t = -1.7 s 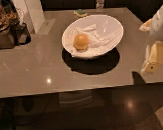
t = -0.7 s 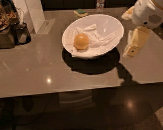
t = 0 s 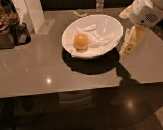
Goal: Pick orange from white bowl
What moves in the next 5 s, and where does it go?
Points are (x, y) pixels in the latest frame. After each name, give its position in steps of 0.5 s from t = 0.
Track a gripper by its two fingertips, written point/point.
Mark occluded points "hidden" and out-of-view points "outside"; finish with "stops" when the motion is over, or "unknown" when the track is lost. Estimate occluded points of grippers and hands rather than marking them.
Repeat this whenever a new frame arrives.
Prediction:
robot gripper: (123, 54)/(120, 15) (105, 46)/(102, 13) (97, 43)/(93, 13) (92, 43)/(90, 15) (88, 43)/(87, 21) (90, 45)/(89, 19) (88, 46)/(88, 24) (85, 45)/(85, 30) (84, 43)/(84, 32) (84, 46)/(83, 32) (85, 49)/(83, 32)

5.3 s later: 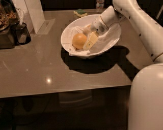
orange: (80, 41) (80, 41) (80, 41) (82, 42) (88, 43) (89, 44) stops
robot gripper: (85, 48)/(83, 32) (83, 48)/(82, 35) (82, 46)/(83, 36) (83, 45)/(84, 35) (87, 41)/(87, 33) (93, 32)/(91, 29) (96, 30)/(94, 26) (94, 32)/(93, 26) (89, 37)/(90, 24) (92, 43)/(94, 20) (92, 47)/(93, 24)

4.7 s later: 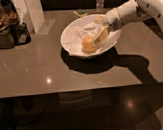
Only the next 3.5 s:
orange: (89, 44) (89, 44) (90, 43) (90, 45) (90, 45) (89, 42) (90, 36) (91, 31)
white paper towel: (90, 40) (90, 40) (91, 41) (91, 43) (91, 44) stops
robot gripper: (93, 44)/(94, 21) (92, 48)/(93, 26) (88, 50)/(90, 34) (87, 51)/(89, 37) (86, 50)/(89, 38) (85, 48)/(88, 34) (85, 43)/(89, 28) (86, 39)/(90, 23)

